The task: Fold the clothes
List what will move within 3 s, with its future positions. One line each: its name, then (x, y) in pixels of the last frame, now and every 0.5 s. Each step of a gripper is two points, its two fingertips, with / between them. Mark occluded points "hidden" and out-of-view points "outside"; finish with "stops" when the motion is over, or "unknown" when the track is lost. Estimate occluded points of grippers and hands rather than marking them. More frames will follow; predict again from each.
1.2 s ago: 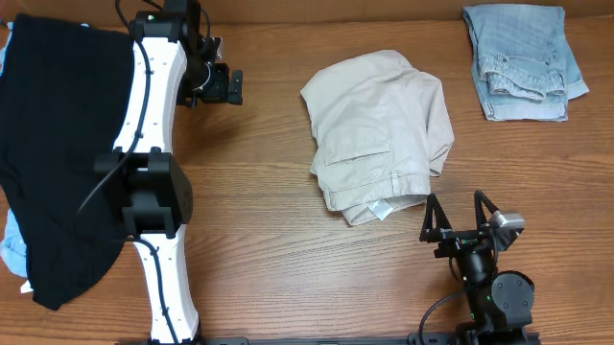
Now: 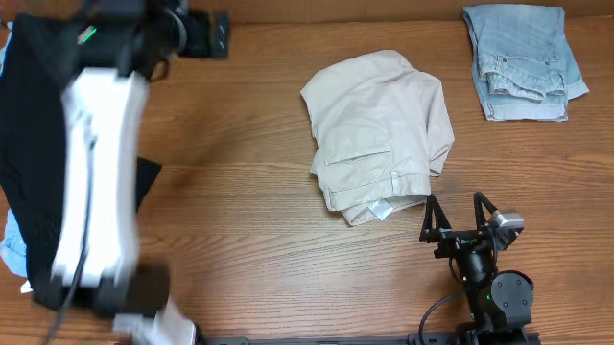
robot's left gripper: (166, 18)/(224, 22) (153, 124)/(216, 136) (171, 186)/(225, 195) (173, 200)/(224, 206) stops

